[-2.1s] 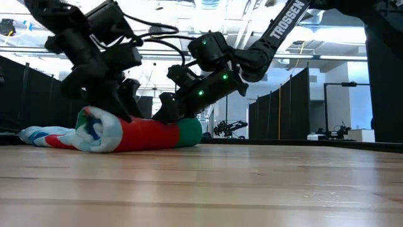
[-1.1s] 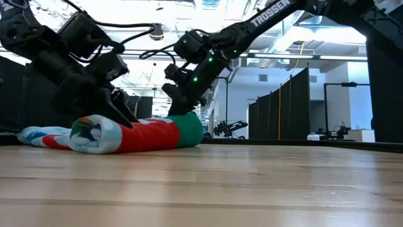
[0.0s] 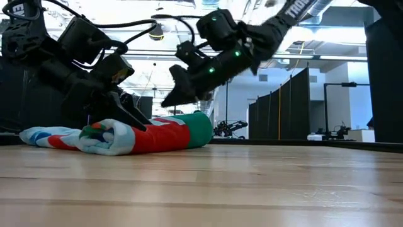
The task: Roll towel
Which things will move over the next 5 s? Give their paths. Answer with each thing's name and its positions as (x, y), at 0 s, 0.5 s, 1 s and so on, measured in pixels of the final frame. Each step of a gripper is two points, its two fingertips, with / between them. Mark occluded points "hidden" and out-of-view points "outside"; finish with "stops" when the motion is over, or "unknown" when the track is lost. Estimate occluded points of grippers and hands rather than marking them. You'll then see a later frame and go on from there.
colorful patterned towel: (121, 135) (121, 135) (126, 134) (142, 135) (172, 136) (190, 137) (192, 137) (193, 137) (193, 137) (193, 137) (202, 137)
left gripper: (145, 131)/(152, 125) (147, 131)/(152, 125) (135, 120)/(141, 116) (137, 120)/(145, 116) (172, 129)/(183, 124) (204, 128)/(215, 125) (200, 133)/(212, 130) (201, 134)/(213, 131) (204, 132)/(217, 128) (207, 129)/(222, 125) (218, 138)/(230, 134)
right gripper: (161, 106)/(168, 105) (133, 120)/(144, 120) (145, 126)/(157, 126) (173, 129)/(185, 128) (217, 127)/(229, 128) (238, 127)/(248, 127) (241, 126)/(251, 127) (242, 126)/(252, 127) (242, 126)/(252, 127) (241, 126)/(251, 127) (251, 117)/(261, 117)

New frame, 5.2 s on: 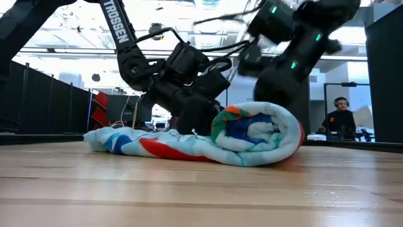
colorful patterned towel: (205, 137) (219, 138) (227, 139) (227, 139) (225, 138) stops
left gripper: (222, 142)/(233, 137) (242, 143)/(249, 138) (253, 143)/(258, 139) (253, 143)/(258, 139) (249, 135)/(253, 130) (245, 131)/(250, 124) (248, 141)/(256, 135) (247, 143)/(255, 137) stops
right gripper: (254, 113)/(264, 113) (294, 125)/(305, 124) (301, 125)/(311, 124) (287, 105)/(295, 106) (279, 125)/(289, 125) (278, 127)/(289, 127) (284, 131)/(294, 132) (299, 142)/(307, 144) (311, 150)/(317, 153) (309, 148)/(317, 150) (307, 146)/(316, 149)

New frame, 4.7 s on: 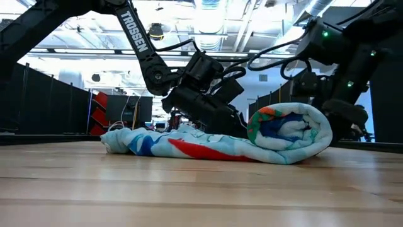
colorful patterned towel: (226, 137) (222, 135) (218, 134) (212, 132) (208, 131) (208, 131) (208, 131) (203, 130) (194, 127) (187, 127) (180, 126)
left gripper: (247, 144)/(255, 139) (244, 144)/(253, 139) (241, 144)/(250, 138) (237, 142)/(246, 136) (231, 138)/(241, 132) (226, 132)/(236, 128) (222, 127)/(232, 123) (206, 135)/(215, 132) (198, 141)/(207, 137) stops
right gripper: (309, 147)/(317, 148) (306, 145)/(315, 149) (300, 142)/(309, 148) (285, 135)/(291, 139) (277, 132)/(283, 134) (278, 132)/(285, 135) (278, 132)/(286, 135) (273, 129)/(280, 131) (261, 117)/(268, 119) (244, 115)/(251, 119) (221, 112)/(230, 115)

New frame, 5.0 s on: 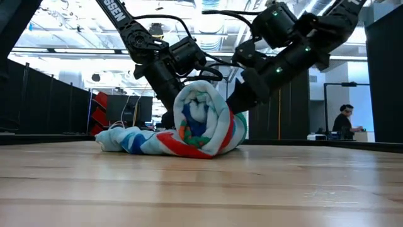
colorful patterned towel: (180, 126) (171, 126) (167, 126) (168, 125) (168, 126) (166, 127) (165, 128) (166, 128) (168, 128) (171, 130) (171, 134)
left gripper: (198, 141)/(207, 137) (182, 133)/(193, 130) (148, 138)/(161, 135) (149, 140)/(162, 137) (152, 140)/(165, 137) (165, 124)/(177, 121) (177, 113)/(189, 109) (175, 130)/(186, 126) (167, 134)/(179, 130) stops
right gripper: (221, 112)/(230, 115) (208, 117)/(218, 121) (205, 118)/(215, 122) (193, 106)/(203, 112) (189, 108)/(199, 114) (190, 110)/(201, 116) (192, 112)/(203, 118) (194, 112)/(205, 117) (193, 104)/(205, 110) (181, 101)/(198, 110) (180, 112)/(199, 119)

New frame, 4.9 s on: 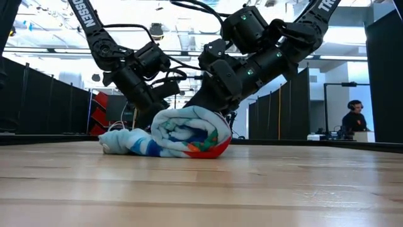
colorful patterned towel: (171, 134) (172, 134) (175, 135) (179, 135) (180, 135) (185, 134) (191, 132) (192, 133) (196, 134) stops
left gripper: (164, 136)/(175, 132) (182, 130)/(192, 127) (195, 129)/(204, 125) (198, 132)/(207, 128) stops
right gripper: (180, 112)/(199, 119) (182, 113)/(201, 120) (183, 114)/(201, 120) (182, 113)/(202, 119) (177, 108)/(201, 115) (173, 101)/(193, 110) (177, 101)/(187, 108) (186, 119)/(194, 119) (189, 117)/(195, 117) (186, 119)/(192, 120) (191, 124)/(197, 125)

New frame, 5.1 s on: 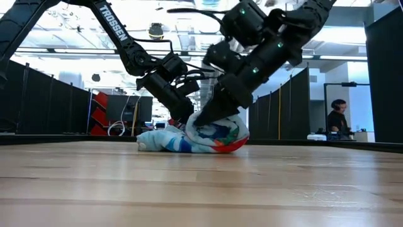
colorful patterned towel: (198, 133) (200, 136) (195, 135) (191, 135) (188, 135) stops
right gripper: (193, 124)/(200, 125) (194, 122)/(200, 125) (203, 122)/(209, 126) (212, 123)/(218, 126) (219, 125)/(225, 128) (223, 130)/(228, 133) (227, 135)/(232, 137) (225, 141)/(230, 143) (222, 139)/(228, 142) (222, 135)/(227, 137) (228, 136)/(232, 138)

